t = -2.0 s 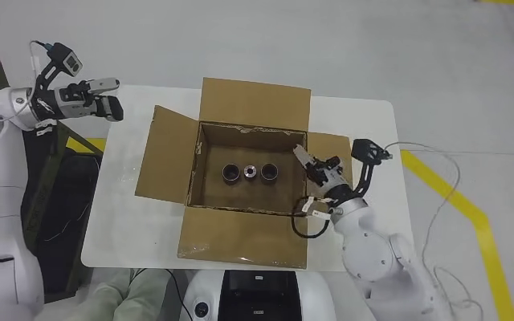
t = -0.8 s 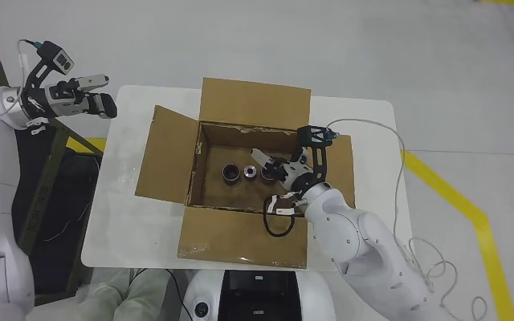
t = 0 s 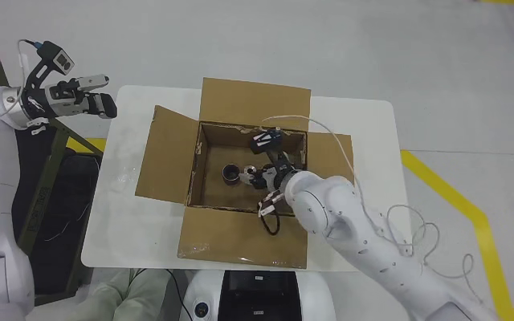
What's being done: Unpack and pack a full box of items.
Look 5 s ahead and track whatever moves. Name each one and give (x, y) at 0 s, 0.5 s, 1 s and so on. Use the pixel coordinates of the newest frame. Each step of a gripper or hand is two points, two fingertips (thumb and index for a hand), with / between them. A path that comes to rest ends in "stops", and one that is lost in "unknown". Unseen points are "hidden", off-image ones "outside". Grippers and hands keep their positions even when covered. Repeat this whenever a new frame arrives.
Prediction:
dark metal sleeve: hidden hidden (269, 173) (269, 173) (269, 173) (269, 173) (268, 172) (269, 165) (273, 157) (299, 152) (325, 147)
robot's right gripper: (239, 175)/(284, 157) (245, 173)/(288, 157) (249, 171)/(291, 156) (253, 170)/(288, 159) (258, 170)/(281, 163) (256, 172)/(280, 164) (259, 168)/(277, 162) (259, 162)/(278, 156) (261, 157)/(282, 150) (273, 154)/(294, 148) (319, 142)/(342, 139)

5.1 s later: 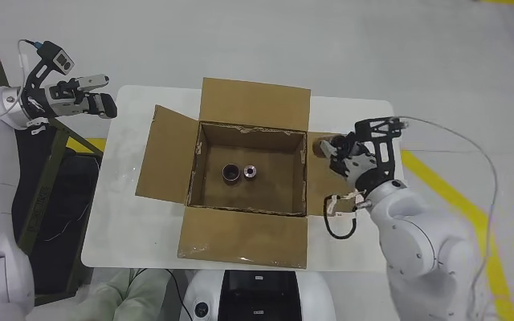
dark metal sleeve: (330, 146) (372, 144) (389, 157) (385, 164) (382, 170) (379, 176) stops
robot's right gripper: (325, 140)/(347, 138) (369, 137)/(389, 140) (386, 148)/(406, 154) (384, 158)/(402, 165) (379, 164)/(396, 173) (377, 167)/(394, 176) (371, 166)/(396, 179) (383, 156)/(418, 175) (372, 137)/(415, 152) (310, 134)/(362, 132) (255, 160)/(298, 141)

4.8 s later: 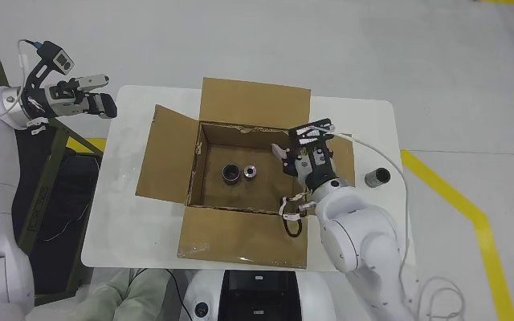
small silver cylinder: (250, 172) (250, 172) (250, 172) (250, 172) (250, 172) (250, 172) (250, 172) (252, 170) (255, 163) (265, 158) (303, 155)
robot's right gripper: (272, 146)/(320, 133) (241, 171)/(278, 151) (241, 172)/(272, 156) (241, 182)/(267, 166) (243, 183)/(268, 169) (241, 177)/(267, 164) (240, 174)/(262, 163) (247, 170)/(256, 165) (250, 165)/(260, 160) (253, 157)/(264, 151) (289, 140)/(302, 136)

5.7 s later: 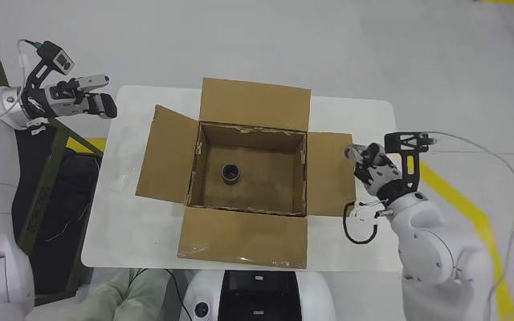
small silver cylinder: (356, 152) (383, 172) (381, 182) (379, 192) (377, 200) (377, 197) (374, 197) (373, 197) (373, 197) (373, 197) hidden
robot's right gripper: (354, 148)/(366, 148) (382, 167)/(394, 170) (381, 185)/(392, 189) (371, 195)/(382, 198) (375, 195)/(386, 200) (377, 192)/(387, 197) (374, 192)/(383, 197) (362, 188)/(395, 203) (373, 177)/(419, 196) (370, 159)/(426, 173) (323, 144)/(386, 143)

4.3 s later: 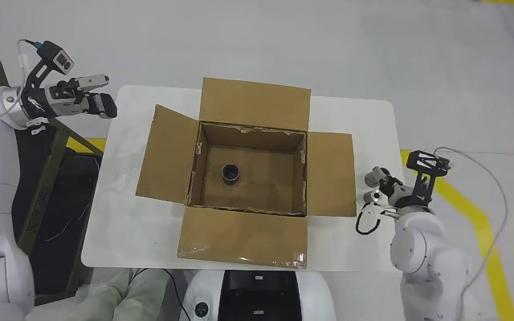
dark metal sleeve: (230, 174) (230, 174) (230, 174) (230, 174) (230, 174) (230, 174) (230, 174) (230, 174) (232, 169) (237, 160) (253, 151)
robot's right gripper: (375, 168)/(427, 185) (348, 147)/(409, 154) (273, 155)/(333, 138) (230, 171)/(281, 144) (219, 181)/(263, 152) (217, 182)/(256, 154) (216, 183)/(253, 158) (216, 183)/(246, 163) (224, 172)/(238, 163) (227, 163)/(243, 154) (242, 152)/(260, 144)

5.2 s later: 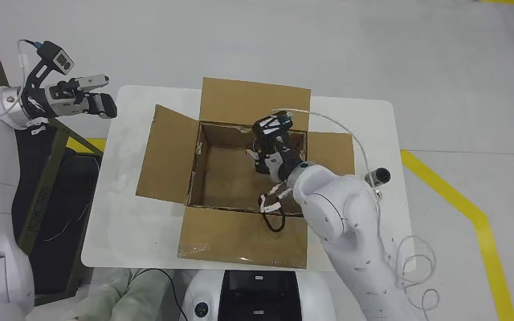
dark metal sleeve: (261, 148) (301, 149) (347, 153) (377, 169) (377, 192) (370, 208) (370, 215) stops
robot's right gripper: (250, 149)/(269, 141) (282, 150)/(301, 145) (339, 151)/(358, 150) (375, 165)/(393, 167) (373, 188)/(392, 192) (360, 206)/(378, 208) (363, 214)/(381, 218) (364, 211)/(381, 215) (359, 210)/(381, 216) (363, 207)/(410, 222) (361, 209)/(409, 222)

